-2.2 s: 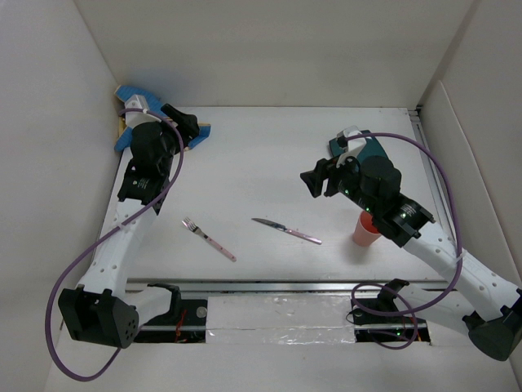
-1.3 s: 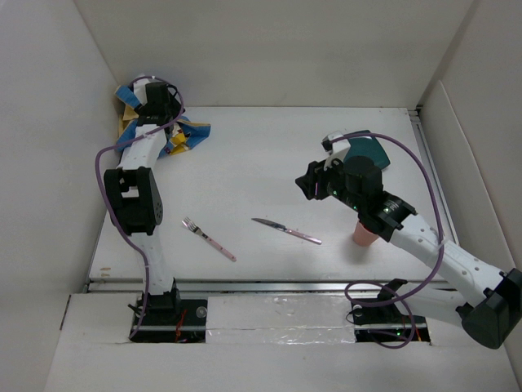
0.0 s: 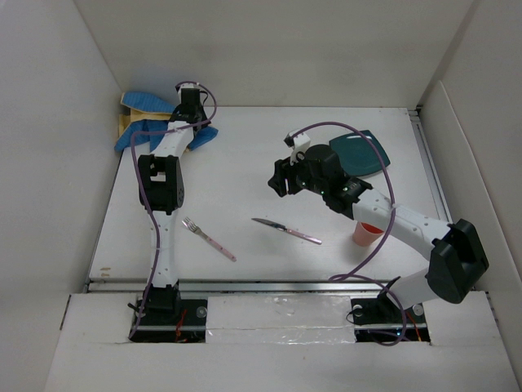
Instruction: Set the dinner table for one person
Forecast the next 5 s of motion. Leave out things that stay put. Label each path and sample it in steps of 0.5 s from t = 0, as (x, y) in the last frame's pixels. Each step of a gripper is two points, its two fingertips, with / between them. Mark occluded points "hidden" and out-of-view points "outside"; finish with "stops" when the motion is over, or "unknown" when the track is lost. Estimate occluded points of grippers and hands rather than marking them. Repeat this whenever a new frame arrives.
blue Pikachu cloth placemat: (159, 126) (214, 140) (222, 143) stops
robot's left gripper: (203, 123)/(204, 123) (262, 139)/(270, 140) (209, 136)/(212, 134) (195, 171)/(201, 164) (190, 176)/(196, 168) (191, 174)/(197, 169) (191, 176)/(197, 171) (193, 176)/(198, 173) (196, 174)/(197, 173) (196, 163)/(198, 162) (195, 161)/(197, 160)
robot's right gripper: (268, 183)/(279, 176) (277, 183)/(290, 176) (284, 182)/(284, 182) (285, 188)/(285, 188) (285, 190)/(285, 190) (283, 189)/(283, 189) (281, 186)/(281, 186) (280, 187)/(280, 187) (280, 187)/(280, 187) (271, 174)/(281, 172) (273, 169)/(282, 169)

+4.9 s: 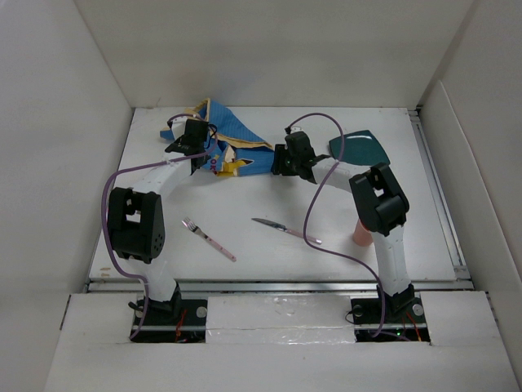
blue Pikachu cloth placemat: (222, 143) (224, 144) (229, 147) (238, 150) (253, 132) (253, 91) (254, 150) (255, 152) (258, 157) stops
robot's left gripper: (195, 161)/(197, 160) (194, 161)/(196, 160) (174, 125)/(176, 124) (136, 87)/(138, 85) (166, 82)/(168, 81) (156, 69)/(158, 67) (182, 167)/(183, 166) (183, 177)/(184, 175) (180, 179)/(184, 174) (182, 159)/(183, 158) (208, 181)/(212, 180)
robot's right gripper: (273, 169)/(283, 169) (275, 172)/(275, 172) (291, 147)/(291, 147) (346, 107)/(346, 107) (344, 95)/(344, 95) (343, 68)/(343, 68) (322, 181)/(322, 181) (326, 184)/(326, 184) (328, 184)/(331, 184) (352, 154)/(352, 154) (383, 166)/(392, 176)

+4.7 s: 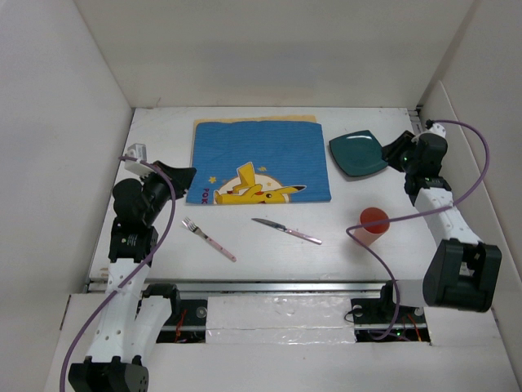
dark green square plate: (359, 154) (359, 154) (356, 152) (354, 143) (316, 136) (267, 146) (255, 153) (257, 156) (258, 158) stops
robot's left gripper: (194, 168)/(195, 168) (212, 184)/(217, 183) (212, 185)/(217, 184) (211, 185)/(216, 184) (210, 185)/(215, 184) (205, 179)/(210, 178) (207, 180)/(212, 179) stops
robot's right gripper: (381, 148)/(388, 152) (377, 168)/(384, 178) (374, 159)/(375, 161) (375, 156)/(375, 156) (352, 133)/(352, 133) (282, 137)/(282, 137) (277, 143)/(277, 143) (275, 146)/(275, 146) (277, 146)/(281, 148) (278, 135)/(292, 141) (301, 131)/(301, 131)

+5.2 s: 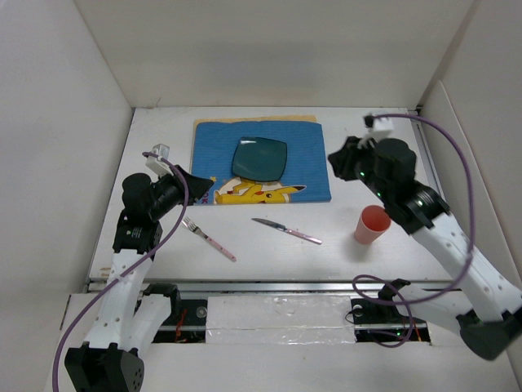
pink cup: (372, 225) (372, 225) (370, 217) (340, 138) (314, 112) (312, 119) stops
robot's right gripper: (327, 154)/(333, 153) (361, 198)/(379, 201) (362, 208)/(362, 208) (333, 129)/(333, 129) (307, 108)/(307, 108) (304, 117)/(304, 117) (298, 121)/(311, 119) (317, 97)/(318, 97) (299, 231)/(315, 223) (285, 242)/(295, 235) (281, 252)/(281, 252)

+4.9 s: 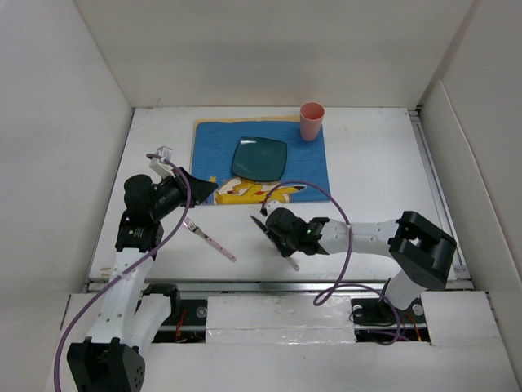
pink-handled knife: (275, 242) (302, 168) (305, 168) (300, 167) stops
pink-handled fork: (209, 239) (209, 239) (209, 239) (209, 239) (209, 239) (209, 239) (209, 239) (203, 225) (204, 176) (207, 172) (215, 168)
robot's left gripper: (213, 184)/(216, 183) (213, 184)/(216, 183) (214, 184)/(217, 183) (214, 184)/(217, 183) (205, 185)/(209, 184) (195, 175)/(197, 174) (182, 165)/(184, 164) (171, 160)/(174, 159) (188, 177)/(191, 176) stops
robot's right gripper: (280, 248)/(281, 247) (302, 178)/(303, 178) (306, 175)/(306, 175) (300, 170)/(300, 170) (296, 168)/(306, 170) (230, 222)/(236, 217) (214, 252)/(223, 244) (212, 237)/(212, 237) (203, 165)/(203, 165) (208, 181)/(209, 181) (215, 167)/(215, 167)

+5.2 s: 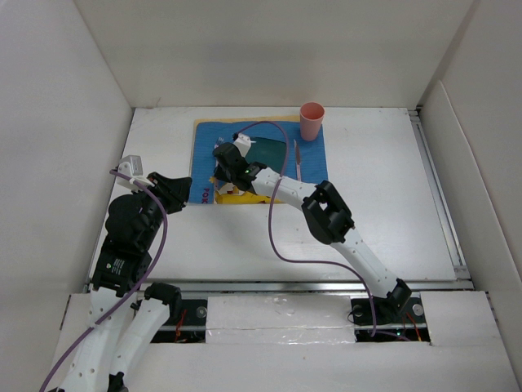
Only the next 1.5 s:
robot's right gripper: (218, 171)/(218, 171) (216, 174)/(223, 176) (208, 169)/(230, 172) (251, 163)/(277, 158)

